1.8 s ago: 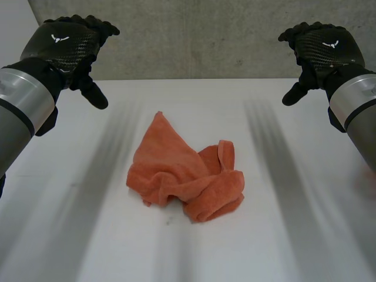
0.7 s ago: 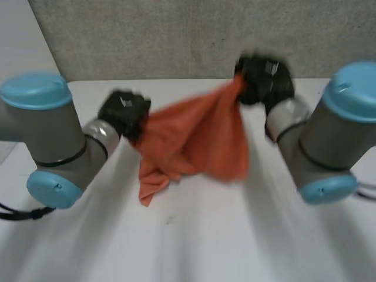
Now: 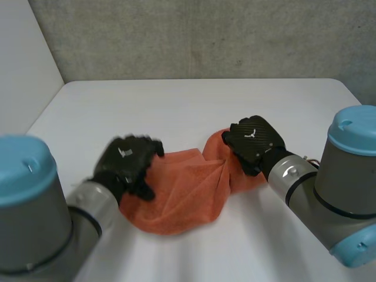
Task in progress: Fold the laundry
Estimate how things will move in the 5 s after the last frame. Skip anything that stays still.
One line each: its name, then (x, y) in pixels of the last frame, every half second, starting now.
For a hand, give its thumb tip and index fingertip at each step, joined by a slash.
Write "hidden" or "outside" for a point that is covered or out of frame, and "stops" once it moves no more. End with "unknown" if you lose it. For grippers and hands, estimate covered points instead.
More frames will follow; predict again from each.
orange towel: (189, 186) (187, 185) (187, 181) (182, 179) (176, 176) (171, 176) (171, 176) (174, 182) (166, 182) (161, 182) (160, 182)
left robot hand: (151, 197)/(161, 155) (149, 190)/(166, 156) (141, 186)/(156, 155) (128, 198)/(140, 169) (115, 210)/(125, 184) (104, 200)/(110, 176) (152, 170)/(163, 134) (140, 154)/(146, 138) (105, 149)/(110, 134) (89, 150)/(92, 137) (88, 153)/(90, 139)
right robot hand: (250, 173)/(226, 142) (251, 176)/(222, 146) (258, 166)/(231, 135) (244, 186)/(217, 159) (230, 207)/(203, 182) (222, 219)/(194, 194) (224, 223)/(196, 199) (245, 176)/(221, 123) (255, 209)/(229, 157) (233, 231)/(214, 196) (213, 236)/(200, 212)

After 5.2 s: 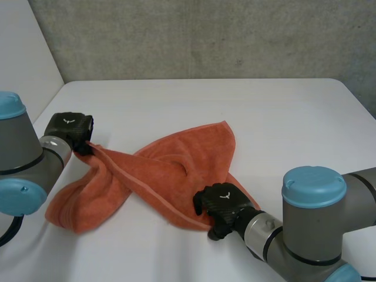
orange towel: (160, 182) (155, 174) (152, 156) (162, 104) (170, 85) (178, 141) (176, 142) (174, 142) (173, 138) (175, 143) (175, 146)
left robot hand: (88, 153)/(89, 139) (89, 155)/(92, 141) (90, 141)/(95, 126) (93, 87)/(99, 67) (97, 125)/(104, 102) (101, 184)/(109, 155) (91, 182)/(98, 156) (82, 177)/(87, 156) (76, 165)/(79, 152) stops
right robot hand: (211, 236)/(199, 213) (244, 188)/(231, 166) (270, 130)/(257, 110) (269, 65)/(257, 43) (267, 118)/(254, 95) (264, 177)/(250, 156) (262, 173)/(249, 154) (263, 170)/(251, 151) (276, 166)/(263, 140) (273, 151)/(241, 125) (266, 157)/(234, 132)

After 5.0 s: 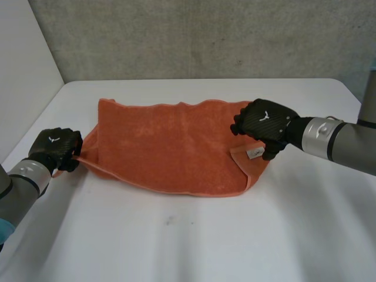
orange towel: (175, 146) (175, 146) (175, 146) (175, 142) (167, 136) (152, 128) (138, 120) (129, 116) (138, 113) (146, 110) (189, 138)
left robot hand: (75, 166)/(79, 153) (75, 166)/(79, 153) (75, 166)/(78, 152) (72, 162)/(76, 149) (66, 135)/(70, 120) (58, 90)/(62, 72) (51, 46)/(54, 25) (55, 40)/(58, 16) (44, 39)/(47, 16) (33, 39)/(36, 15) (71, 102)/(79, 79)
right robot hand: (266, 157)/(234, 132) (257, 168)/(227, 146) (258, 167)/(230, 145) (273, 153)/(250, 131) (290, 126)/(272, 100) (309, 91)/(295, 57) (328, 56)/(318, 15) (234, 157)/(222, 115) (249, 137)/(235, 105) (263, 116)/(248, 95) (283, 124)/(266, 109)

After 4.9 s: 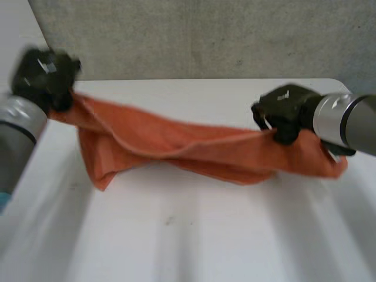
orange towel: (188, 146) (193, 114) (192, 118) (197, 143) (197, 143) (197, 143) (194, 142) (197, 143) (199, 143) (200, 135) (204, 115)
left robot hand: (66, 107)/(74, 83) (90, 93)/(95, 74) (95, 125)/(100, 108) (93, 148)/(99, 132) (93, 150)/(99, 134) (94, 152)/(99, 136) (93, 152)/(98, 136) (92, 153)/(97, 137) (93, 154)/(97, 138) (92, 149)/(97, 133) (91, 136)/(97, 118)
right robot hand: (280, 139)/(262, 126) (290, 88)/(276, 67) (278, 132)/(264, 109) (282, 160)/(273, 140) (296, 173)/(285, 151) (298, 173)/(290, 154) (298, 143)/(296, 130) (293, 161)/(285, 140) (291, 167)/(283, 149) (295, 155)/(288, 143) (302, 137)/(294, 123)

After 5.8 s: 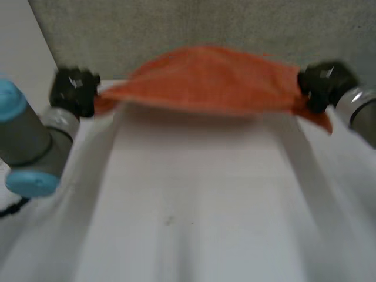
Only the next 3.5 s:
orange towel: (209, 84) (213, 161) (215, 164) (216, 154) (216, 154) (216, 153) (220, 154) (234, 155)
left robot hand: (90, 114)/(97, 95) (86, 192)/(98, 170) (92, 177)/(108, 149) (122, 130)/(137, 92) (119, 142)/(137, 98) (121, 157)/(139, 114) (119, 159)/(137, 115) (119, 160)/(136, 117)
right robot hand: (313, 109)/(304, 92) (329, 192)/(313, 182) (332, 178)/(318, 158) (307, 134)/(298, 100) (316, 142)/(308, 133) (304, 166)/(291, 135) (334, 175)/(323, 150) (370, 160)/(365, 146)

